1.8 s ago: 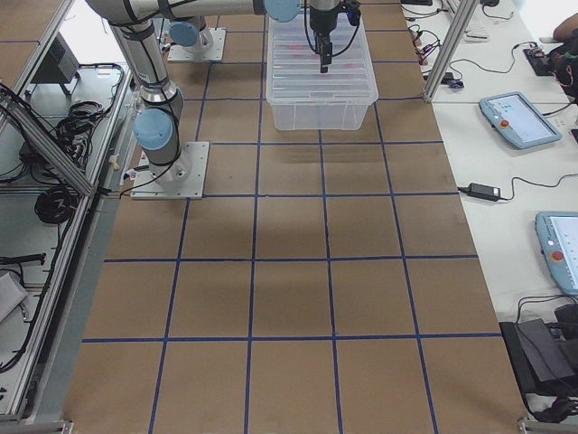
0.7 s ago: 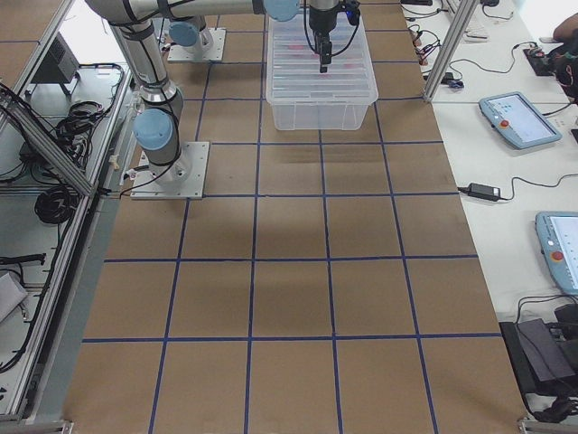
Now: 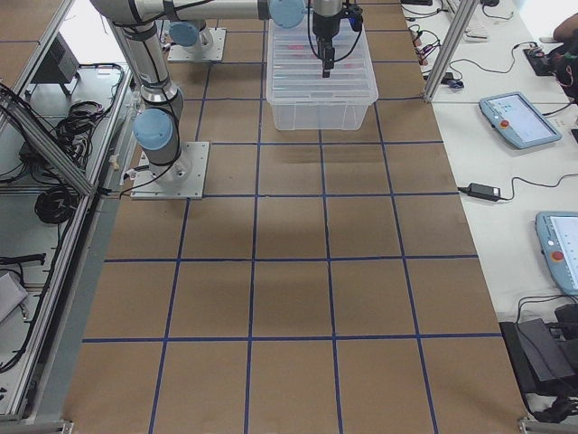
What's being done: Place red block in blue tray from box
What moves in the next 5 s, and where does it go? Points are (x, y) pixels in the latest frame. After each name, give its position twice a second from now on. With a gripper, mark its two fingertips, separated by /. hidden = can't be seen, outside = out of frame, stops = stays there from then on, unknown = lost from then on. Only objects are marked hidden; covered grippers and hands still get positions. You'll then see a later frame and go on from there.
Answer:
clear plastic box lid: (319, 52) (319, 52) (319, 55) (321, 63) (322, 76) (322, 83) stops
robot's left gripper: outside outside outside outside outside outside outside outside/(315, 6) (317, 20)/(314, 31) (318, 32)/(315, 43) (318, 36)/(316, 46)
robot's right gripper: (321, 59)/(326, 77) (323, 86)/(327, 103) (323, 98)/(327, 115) (328, 112)/(332, 127) (330, 127)/(334, 143) (330, 137)/(332, 153) (330, 129)/(332, 146) (323, 76)/(326, 96) (323, 57)/(321, 76) stops

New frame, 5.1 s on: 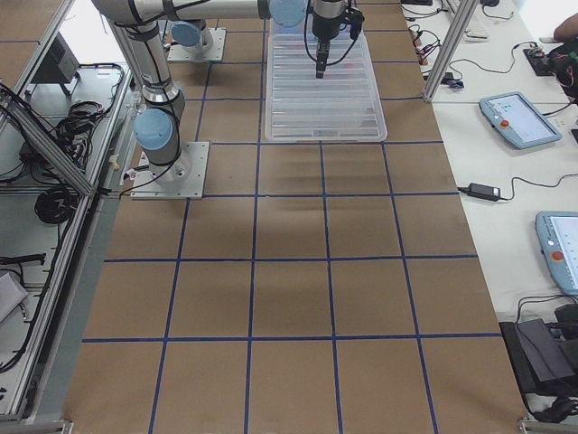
clear plastic box lid: (322, 85) (322, 85) (322, 85) (322, 85) (322, 85) (322, 85) (322, 85) (322, 84) (322, 77) (321, 65) (320, 56)
robot's left gripper: (318, 36)/(316, 46) (316, 41)/(314, 51) (313, 49)/(311, 55) (318, 44)/(318, 48) (324, 24)/(323, 27) outside/(323, 2) outside (317, 9)/(316, 11) (318, 9)/(316, 14) outside outside
robot's right gripper: (322, 58)/(319, 77) (322, 58)/(319, 77) (322, 58)/(319, 77) (322, 58)/(319, 77) (323, 64)/(322, 83) (322, 110)/(322, 132) (320, 144)/(322, 166) (320, 147)/(322, 169) (321, 136)/(323, 157) (321, 118)/(323, 138) (319, 106)/(323, 125)

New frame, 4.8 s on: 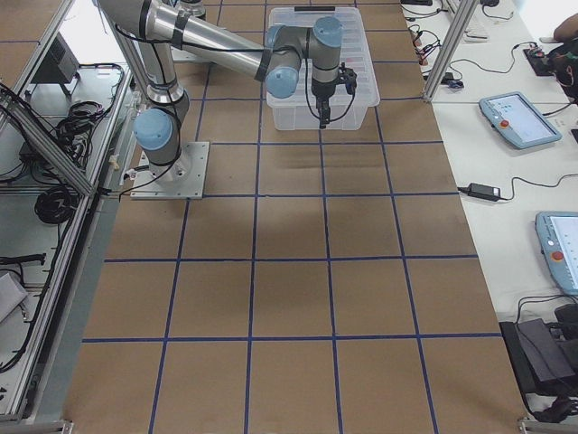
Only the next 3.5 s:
robot's right gripper: (320, 109)/(323, 127) (321, 104)/(325, 123) (324, 76)/(328, 94) (323, 50)/(326, 68) stops

